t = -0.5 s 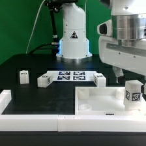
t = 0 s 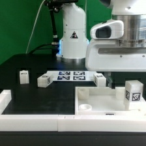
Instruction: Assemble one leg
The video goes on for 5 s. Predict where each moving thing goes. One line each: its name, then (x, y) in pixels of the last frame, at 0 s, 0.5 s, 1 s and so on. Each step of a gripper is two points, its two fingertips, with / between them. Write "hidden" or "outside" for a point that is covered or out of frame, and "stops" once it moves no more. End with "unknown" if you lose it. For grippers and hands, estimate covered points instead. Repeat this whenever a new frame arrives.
gripper: (116, 88)/(144, 88) (121, 89)/(138, 87) (125, 89)/(138, 89) (128, 88)/(137, 91) (125, 88)/(140, 93) (119, 89)/outside (119, 92)/(144, 89) (125, 91)/(137, 90) (127, 89)/(139, 91) (130, 88)/(138, 92) (121, 88)/outside

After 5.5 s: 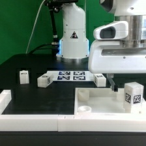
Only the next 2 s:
white table leg with tags: (133, 98) (133, 98) (125, 98) (121, 97) (117, 97)
white square tabletop: (110, 104) (109, 104) (102, 102) (98, 102) (96, 102)
gripper: (118, 91)/outside (123, 91)/(141, 90) (123, 90)/(136, 91) (111, 87)/(122, 92) (108, 85)/(127, 94)

